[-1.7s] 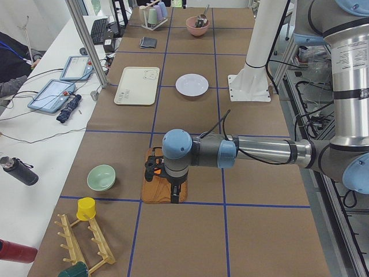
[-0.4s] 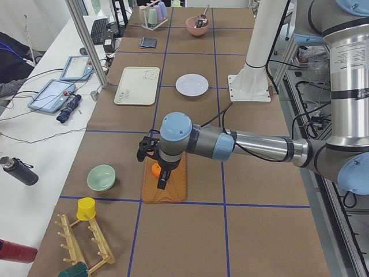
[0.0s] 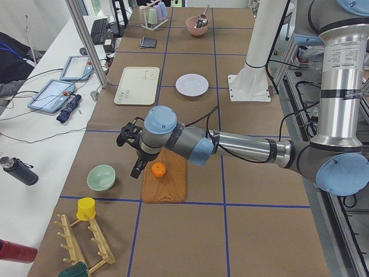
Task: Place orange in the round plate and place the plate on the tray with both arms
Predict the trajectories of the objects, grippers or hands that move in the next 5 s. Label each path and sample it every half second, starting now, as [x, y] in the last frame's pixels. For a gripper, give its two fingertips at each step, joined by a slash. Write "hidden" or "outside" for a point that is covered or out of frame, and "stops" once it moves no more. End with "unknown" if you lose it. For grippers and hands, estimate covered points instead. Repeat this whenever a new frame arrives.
orange: [159, 170] [159, 170] [159, 170] [159, 170] [159, 170] [159, 165] [159, 146] [160, 116] [175, 96] [187, 84] [194, 84]
robot's left gripper: [136, 175]/[147, 157] [138, 164]/[150, 148] [150, 163]/[157, 148] [152, 172]/[158, 158] [153, 175]/[160, 161] [155, 174]/[160, 163] [153, 150]/[158, 139] [163, 106]/[165, 98] [182, 90]/[182, 82] [191, 88]/[191, 82] [192, 88]/[192, 81]
robot's right gripper: [176, 5]/[173, 0] [174, 8]/[170, 3] [173, 19]/[172, 15] [173, 21]/[172, 18] [173, 22]/[172, 18] [173, 22]/[172, 18] [173, 23]/[172, 19] [172, 24]/[171, 20] [170, 30]/[171, 28] [170, 36]/[172, 33] [171, 37]/[172, 34]

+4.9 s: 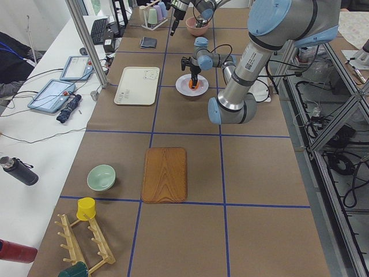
robot's left gripper: [192, 89]/[192, 82] [186, 82]/[186, 73] [164, 93]/[169, 84] [151, 122]/[158, 112] [138, 143]/[144, 129] [134, 175]/[143, 157] [145, 205]/[151, 183] [152, 212]/[157, 190] [156, 214]/[160, 191] stops
robot's right gripper: [171, 37]/[172, 34] [171, 38]/[173, 36] [175, 42]/[178, 42] [177, 44]/[181, 44] [178, 45]/[181, 46] [179, 47]/[183, 47] [189, 59]/[193, 60] [198, 73]/[200, 73] [200, 76]/[202, 76] [201, 79]/[202, 79] [200, 80]/[201, 80]

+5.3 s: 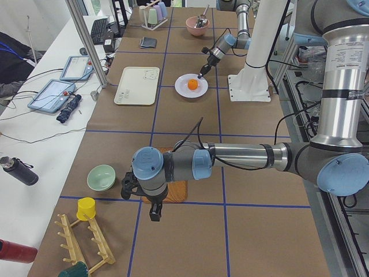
orange: [193, 84] [187, 88] [181, 87] [173, 82] [154, 80] [135, 79] [134, 81] [133, 83] stops
white round plate: [191, 85] [188, 85] [183, 82] [175, 76] [157, 75] [139, 75] [139, 77] [138, 80] stops
robot's left gripper: [158, 216]/[162, 193] [158, 215]/[162, 191] [158, 214]/[162, 191] [160, 214]/[164, 191] [169, 205]/[167, 183] stops
robot's right gripper: [198, 79]/[199, 79] [192, 74]/[192, 74] [188, 71]/[188, 71] [181, 65]/[181, 66] [164, 63]/[165, 64] [146, 65]/[147, 65] [140, 68]/[141, 69] [143, 72]/[145, 73] [147, 72]/[153, 72] [149, 69]/[153, 66] [148, 48]/[149, 41]

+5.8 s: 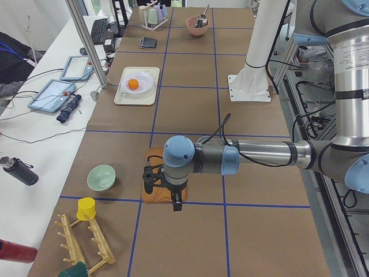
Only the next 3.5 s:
robot's right gripper: [162, 10]/[160, 4] [180, 9]/[179, 3] [186, 10]/[184, 5] [187, 9]/[185, 5] [188, 11]/[186, 6] [188, 11]/[185, 7] [186, 8]/[183, 4] [184, 5]/[182, 1]

